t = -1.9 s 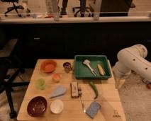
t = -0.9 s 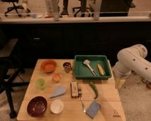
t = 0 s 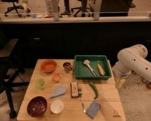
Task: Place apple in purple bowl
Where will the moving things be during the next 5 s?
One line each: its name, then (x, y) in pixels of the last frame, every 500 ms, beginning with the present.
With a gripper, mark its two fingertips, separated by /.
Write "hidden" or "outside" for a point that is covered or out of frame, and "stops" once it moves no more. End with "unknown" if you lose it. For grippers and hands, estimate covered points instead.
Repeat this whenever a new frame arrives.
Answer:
robot's right gripper: (117, 87)/(112, 70) (111, 86)/(99, 72) (101, 85)/(85, 77) (92, 85)/(74, 81) (92, 85)/(74, 81) (83, 80)/(66, 79) (77, 76)/(61, 77) (71, 74)/(56, 76) (67, 75)/(52, 76) (63, 75)/(48, 78) (63, 76)/(49, 78)

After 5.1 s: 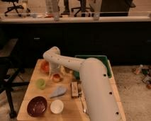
red-yellow apple: (56, 78) (58, 78) (58, 76) (57, 75) (56, 78) (52, 81) (52, 81) (49, 83) (45, 87) (41, 95) (36, 101)
robot's right gripper: (63, 76)/(49, 78) (62, 78)/(53, 79) (58, 77)/(57, 78) (58, 76)/(57, 76) (57, 79)/(56, 79) (53, 82)/(52, 82) (53, 82)/(52, 82) (50, 83)/(49, 83) (45, 88)/(44, 88) (42, 95)/(41, 95) (37, 101)/(35, 101)

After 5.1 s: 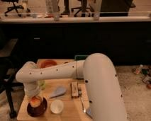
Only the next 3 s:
red-yellow apple: (35, 102) (34, 103) (34, 103) (34, 103) (35, 104) (35, 106) (35, 108)
robot's right gripper: (36, 102)/(35, 102) (34, 103)/(33, 103) (39, 102)/(29, 104) (43, 101)/(24, 104) stops

